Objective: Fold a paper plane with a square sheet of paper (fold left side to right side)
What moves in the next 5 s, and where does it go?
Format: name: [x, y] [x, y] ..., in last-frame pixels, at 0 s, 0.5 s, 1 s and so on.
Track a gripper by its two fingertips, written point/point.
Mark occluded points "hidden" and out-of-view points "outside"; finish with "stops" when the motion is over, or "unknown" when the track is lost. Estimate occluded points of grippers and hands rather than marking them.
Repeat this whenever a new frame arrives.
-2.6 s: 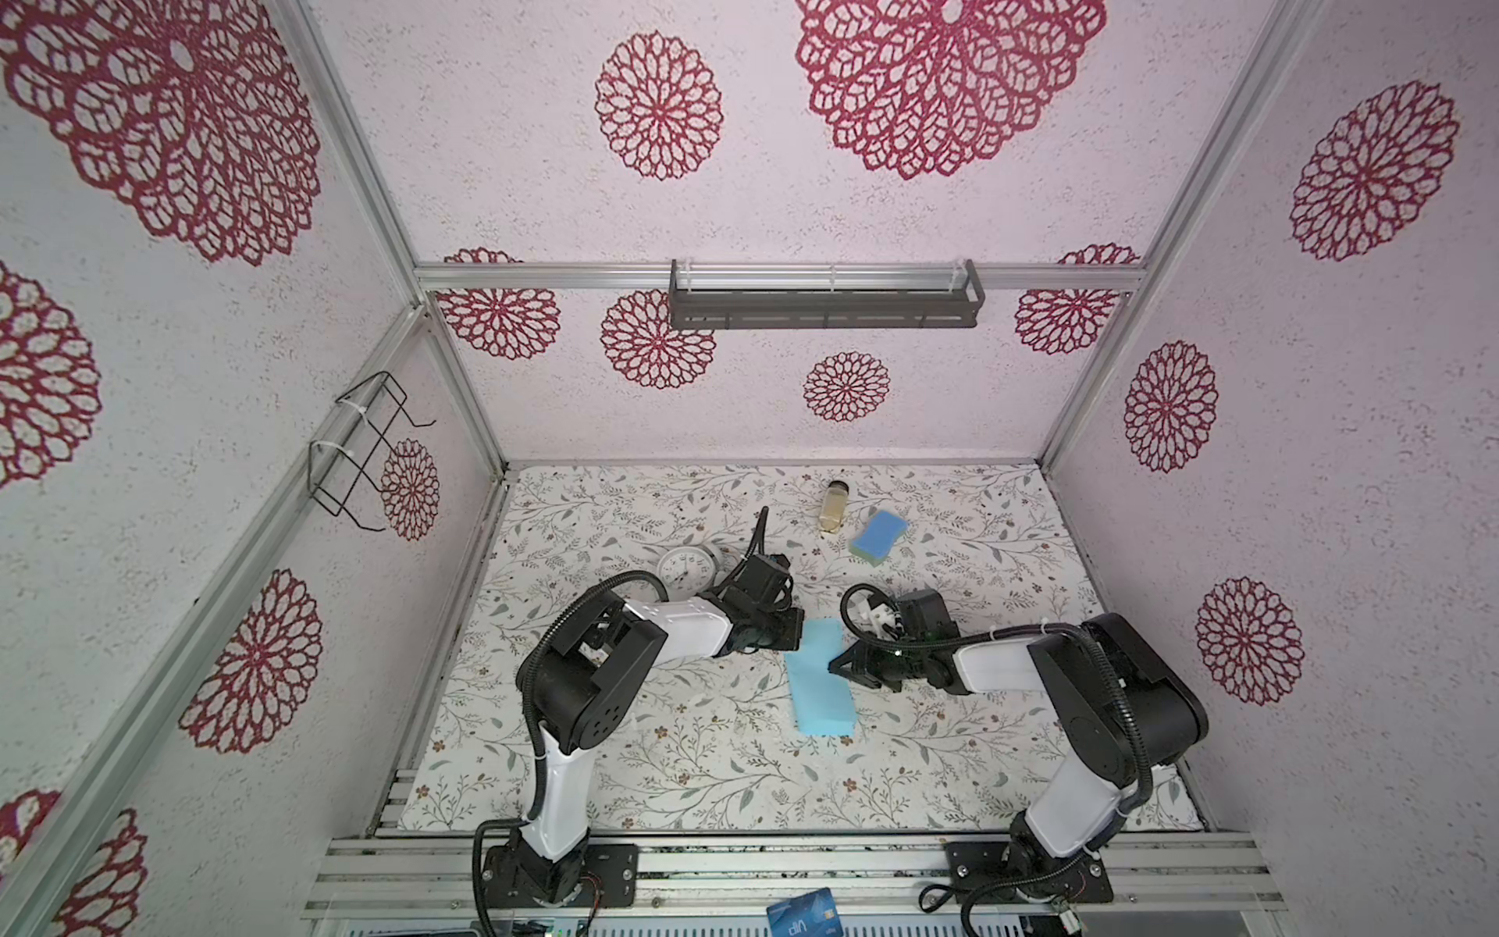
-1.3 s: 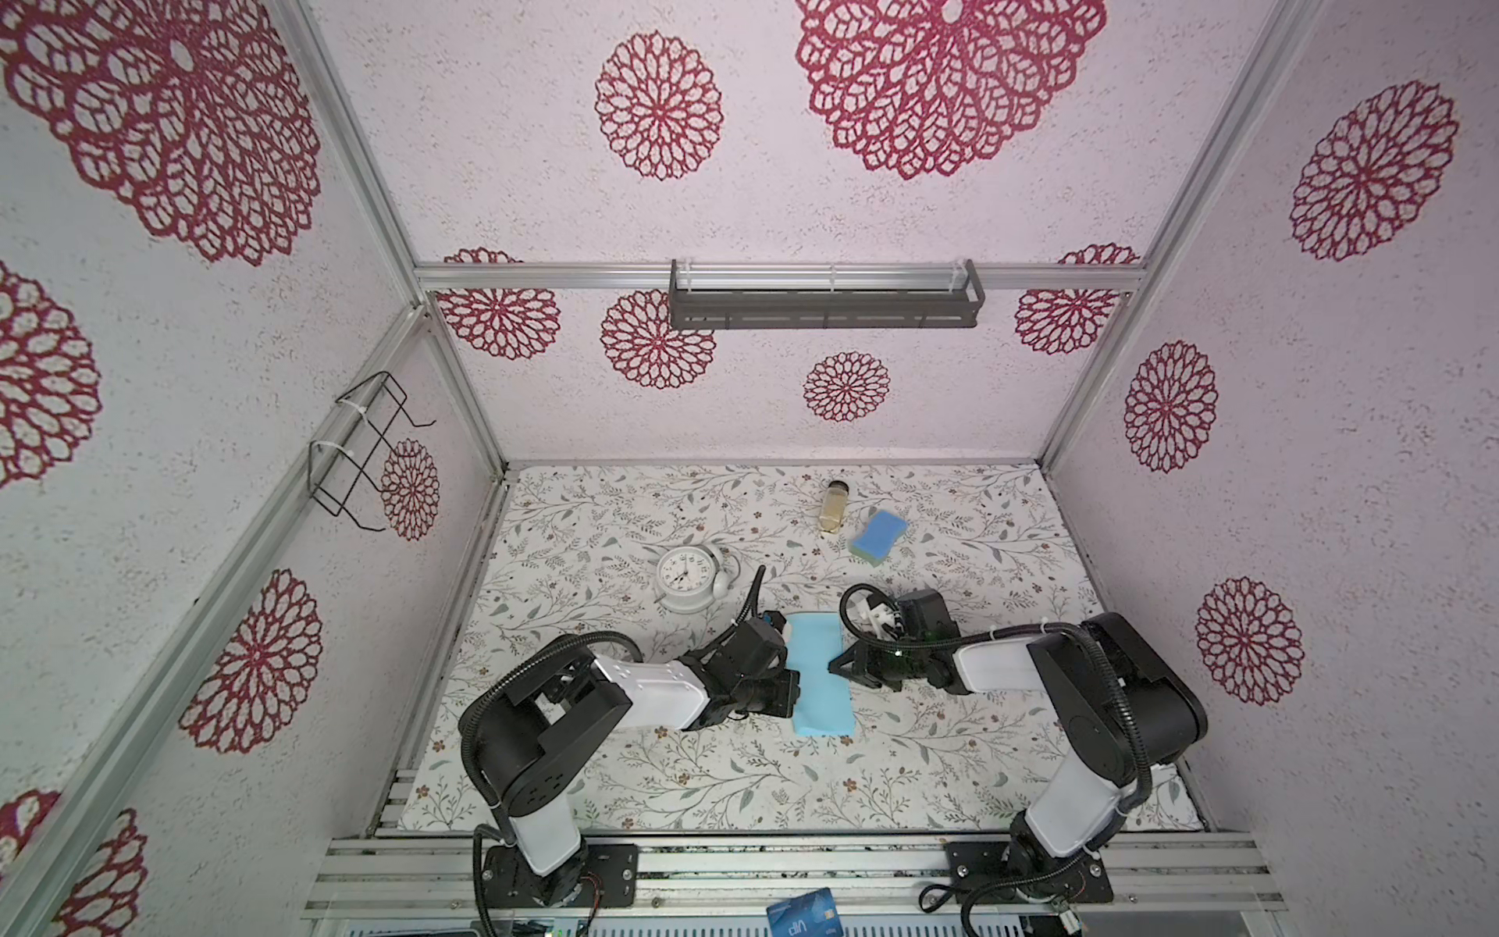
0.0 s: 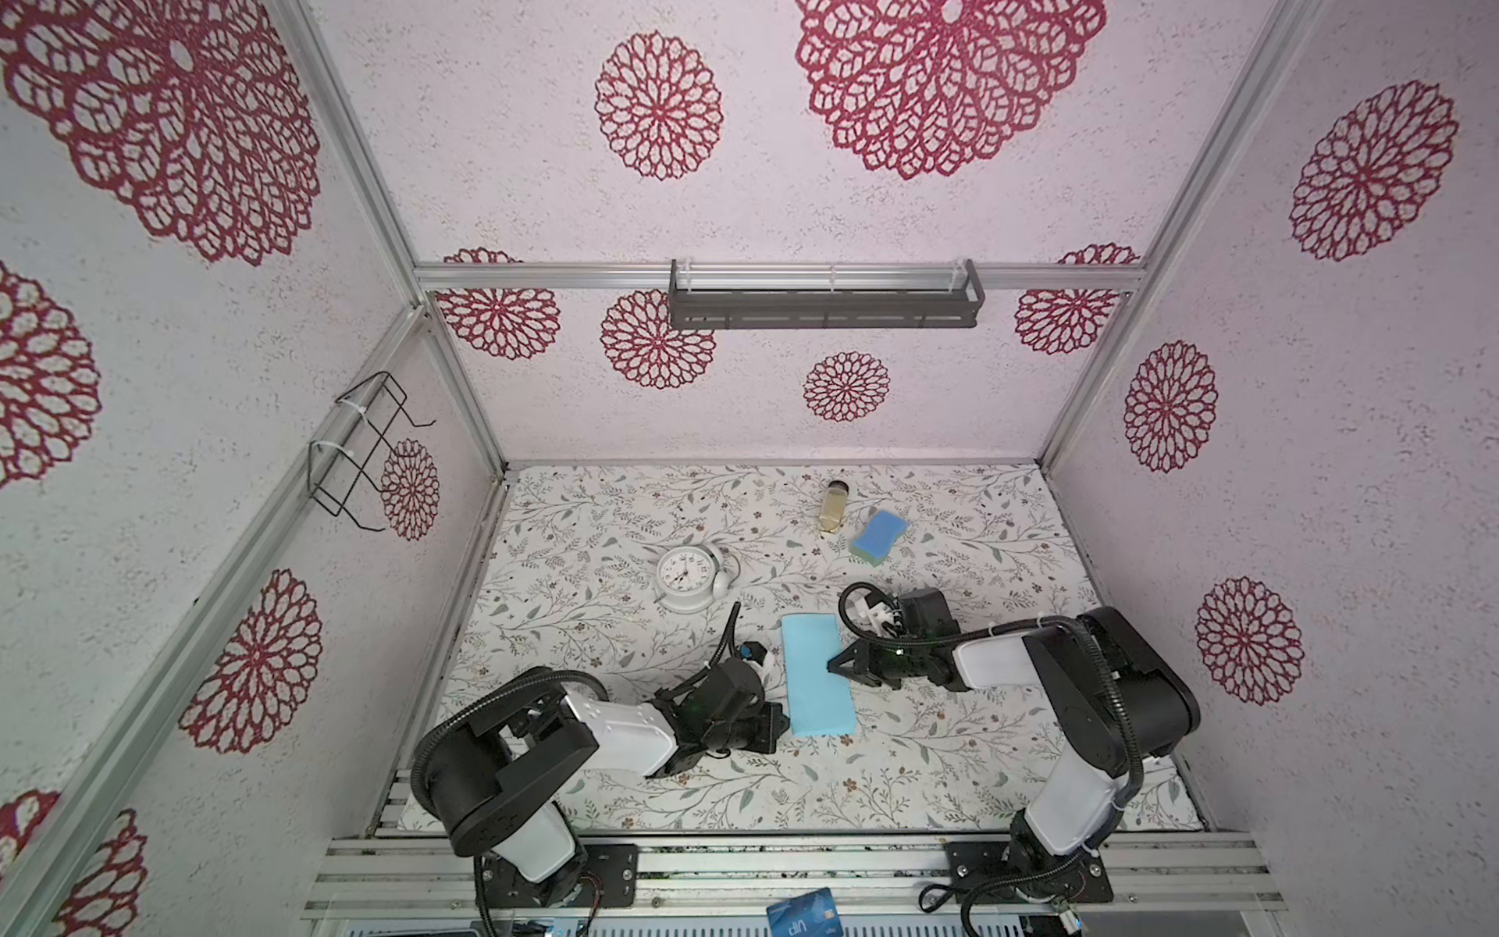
robot's left gripper: [787, 726]/[788, 726] [788, 657]/[789, 657] stops
robot's right gripper: [832, 670]/[833, 670] [831, 669]/[832, 669] [831, 669]/[832, 670] [832, 666]/[833, 666] [820, 678]/[821, 678] [798, 679]/[798, 680] [788, 679]/[789, 679] [790, 686]/[791, 687] [794, 702]/[795, 702] [794, 717]/[795, 718] [798, 739]/[799, 739]

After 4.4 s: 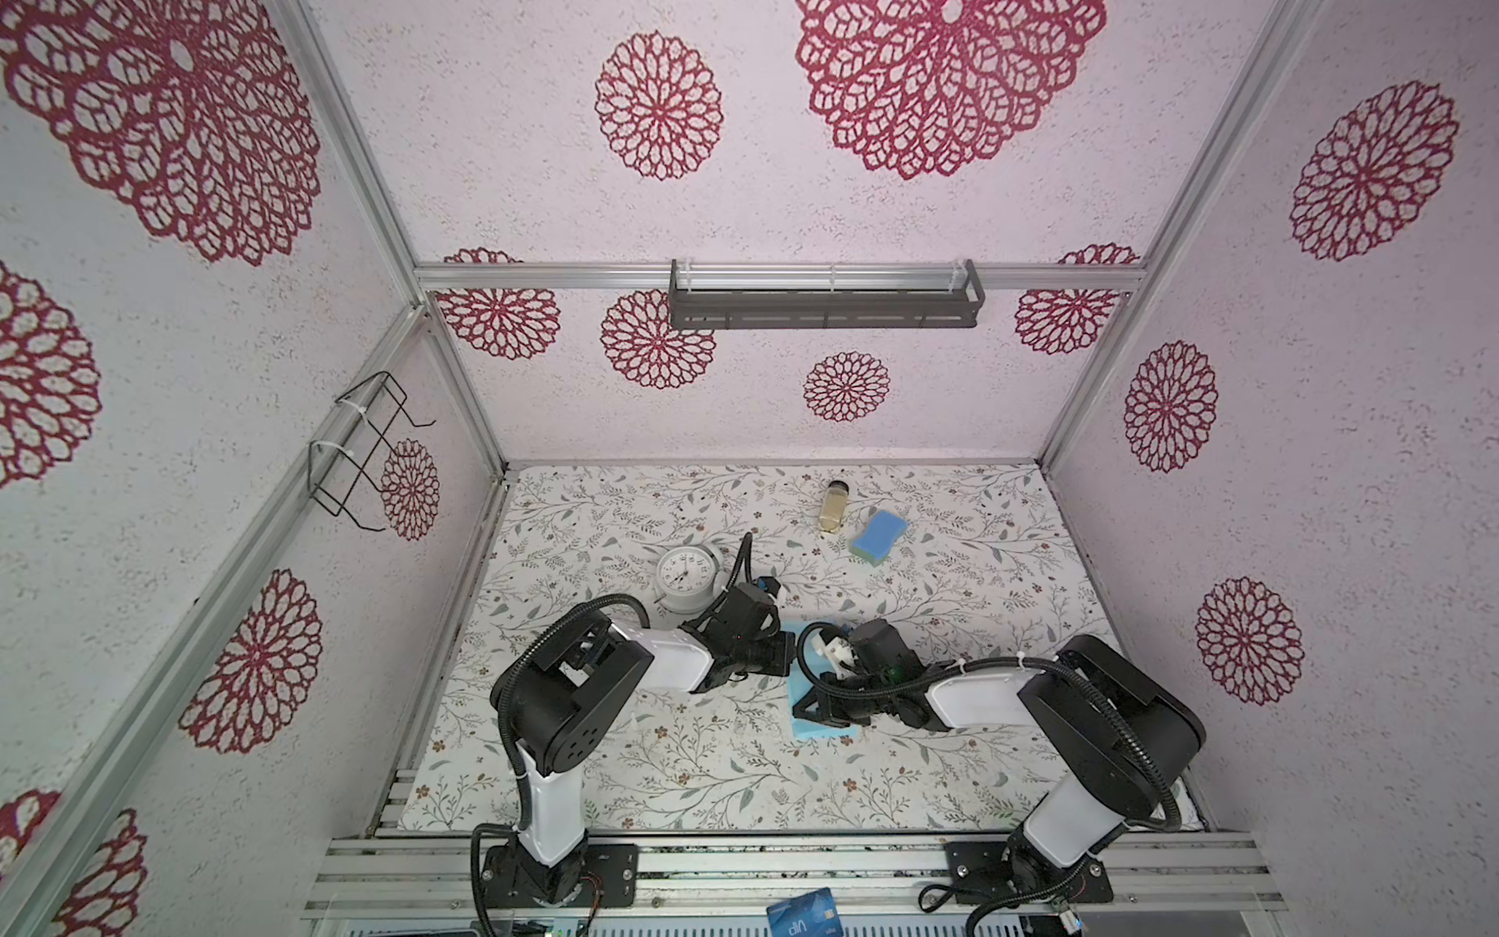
robot's left gripper: [793, 654]/[794, 654] [793, 654]/[794, 654] [793, 654]/[794, 654] [793, 654]/[794, 654] [783, 644]/[784, 644] [774, 614]/[775, 614] [785, 662]/[786, 662] [789, 678]/[790, 678] [784, 644]/[785, 644] [776, 616]/[777, 616] [796, 637]/[797, 637]
robot's right gripper: [794, 714]/[795, 714] [796, 734]/[797, 735] [819, 754]/[820, 754] [800, 716]/[801, 716] stops

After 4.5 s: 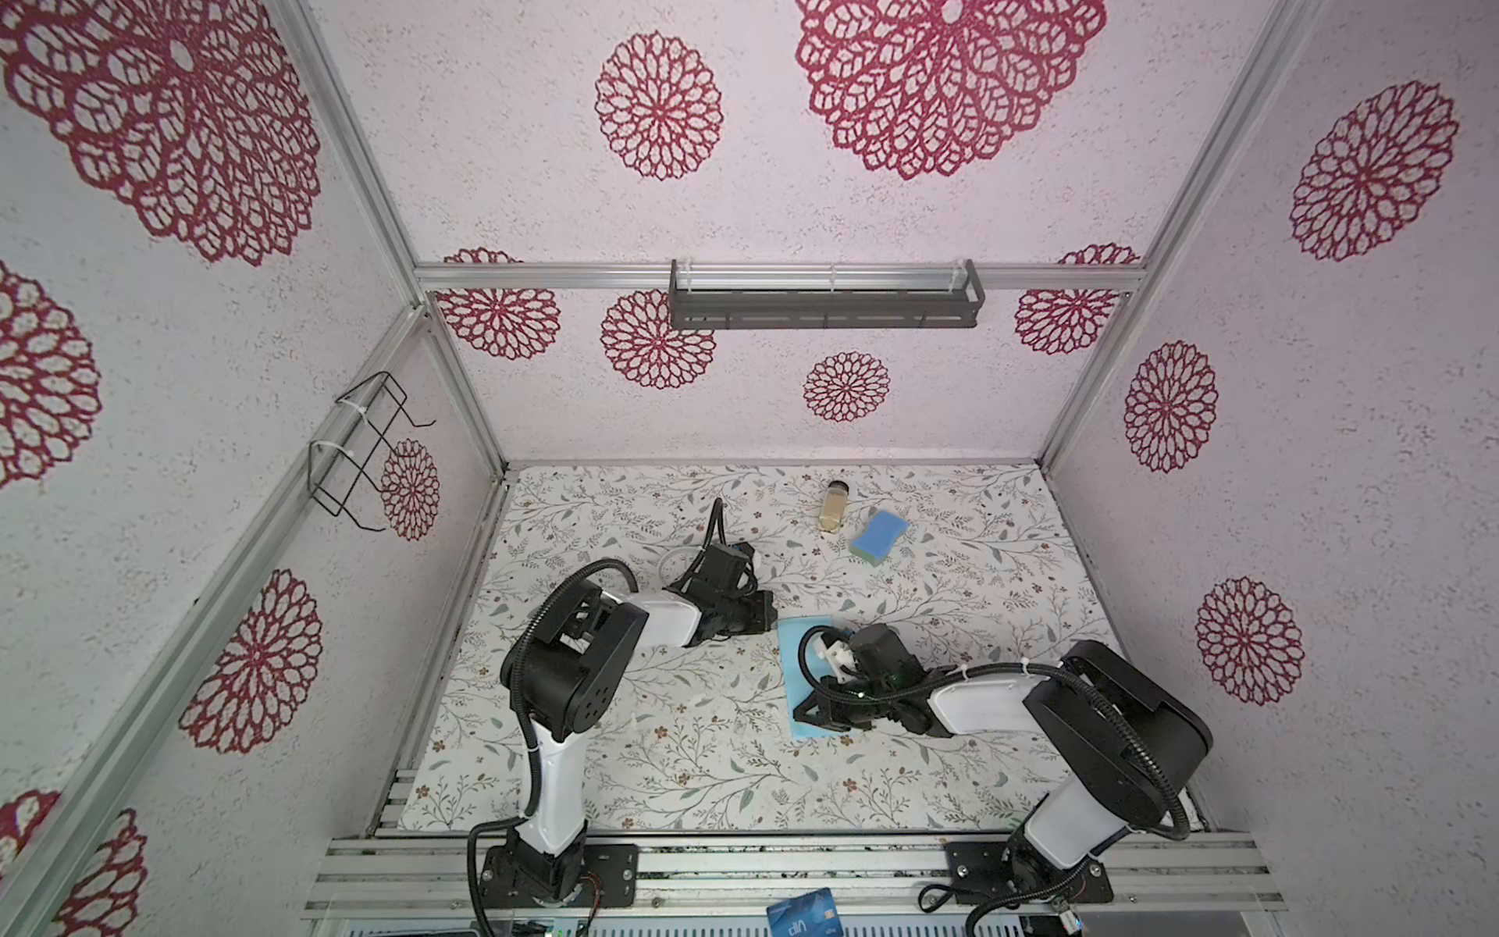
robot's left gripper: [776, 616]/[777, 616] [796, 637]/[797, 637] [794, 663]/[796, 663] [796, 662]/[797, 662] [797, 662]/[799, 662] [800, 662]/[801, 662] [800, 663]/[801, 663] [800, 663]/[801, 663] [800, 643]/[806, 643] [800, 546]/[849, 521] [837, 478]/[883, 432]
robot's right gripper: [796, 716]/[797, 716] [796, 716]/[797, 716] [798, 720]/[799, 721] [821, 739]/[822, 739] [804, 697]/[805, 698] [794, 700]/[795, 700] [796, 720]/[797, 720] [802, 747]/[803, 748] [825, 690]/[837, 692] [854, 716]/[874, 727] [846, 711]/[863, 723]

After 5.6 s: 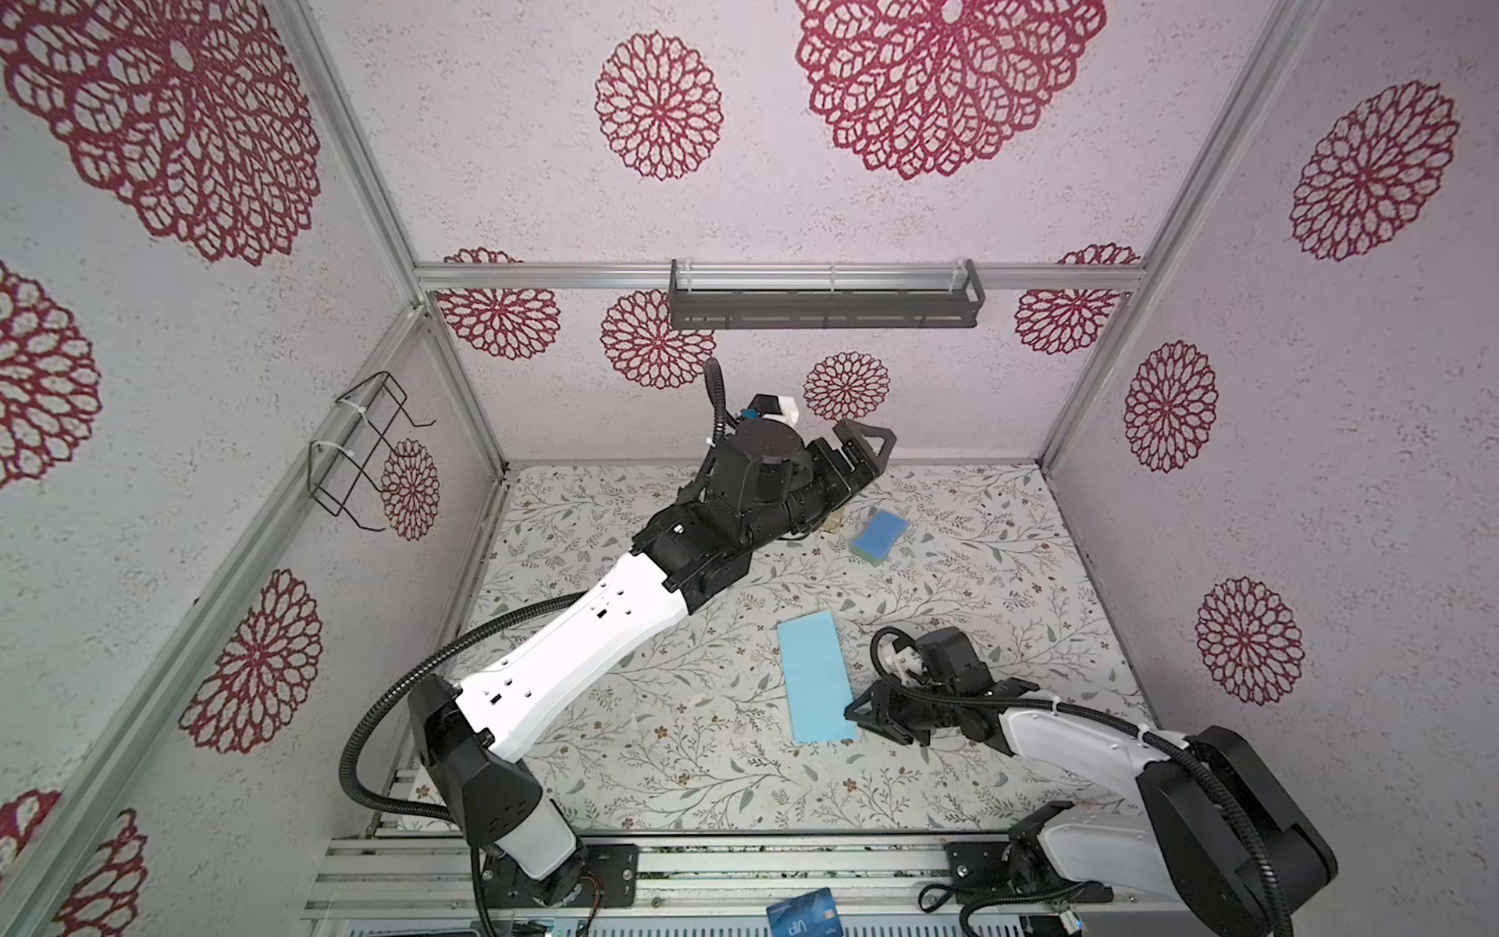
robot's left gripper: [845, 477]/[889, 434] [785, 539]/[804, 530] [799, 604]/[800, 604] [813, 649]/[814, 649] [816, 656]/[817, 656] [819, 655]/[820, 655] [825, 656]/[826, 656] [829, 656]/[830, 656] [816, 648]/[817, 648] stops
robot's right gripper: [846, 712]/[858, 721] [845, 713]/[853, 719] [844, 713]/[853, 719] [846, 710]/[854, 716] [854, 722]/[856, 724] [848, 715]/[849, 716] [828, 691]/[829, 692] [820, 687]/[821, 688] [820, 687]/[821, 688] [817, 684]/[818, 685] [809, 679]/[810, 680]

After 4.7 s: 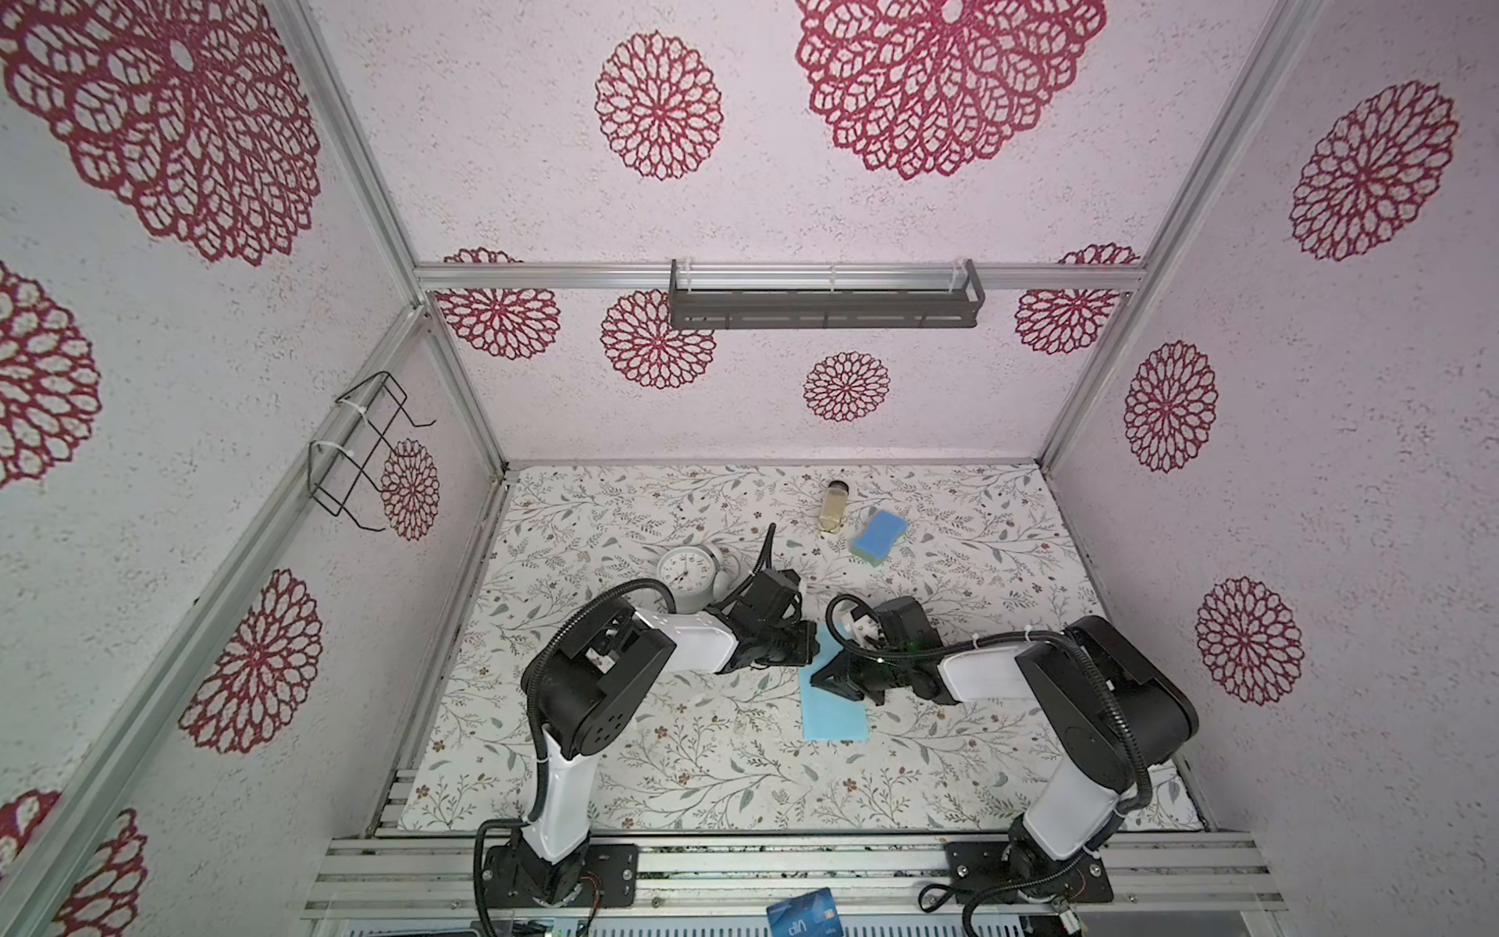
robot's right gripper: [812, 681]/[813, 681] [823, 687]/[824, 688] [854, 713]/[874, 726] [854, 718]/[875, 733] [856, 718]/[867, 726] [860, 720]/[862, 721] [860, 720]/[862, 721] [853, 719]/[855, 720] [833, 693]/[834, 694] [822, 692]/[823, 693] [820, 688]/[821, 689]

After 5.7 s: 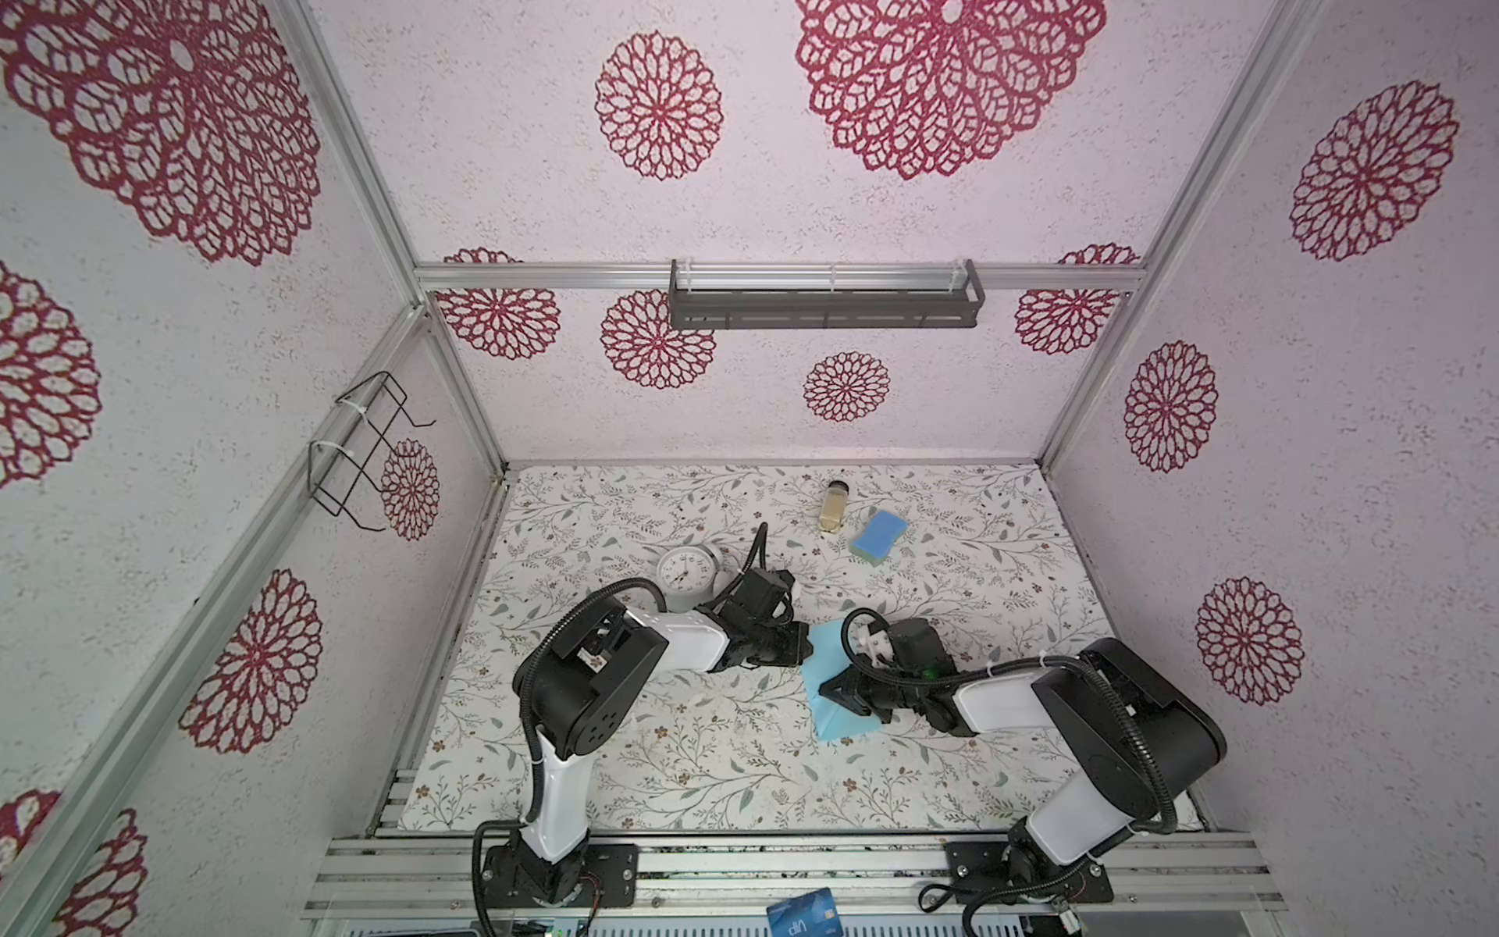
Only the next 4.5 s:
robot's left gripper: [810, 652]/[811, 652] [810, 650]/[810, 650] [791, 638]/[792, 638] [817, 705]/[818, 705] [838, 706]/[839, 706] [833, 713]/[834, 713] stops
robot's right gripper: [821, 689]/[823, 690] [813, 678]/[824, 689] [820, 677]/[831, 690] [821, 674]/[831, 689] [822, 674]/[831, 688] [822, 673]/[830, 688] [821, 672]/[829, 687] [836, 661]/[847, 677] [862, 687]/[862, 688] [841, 701]/[842, 702]

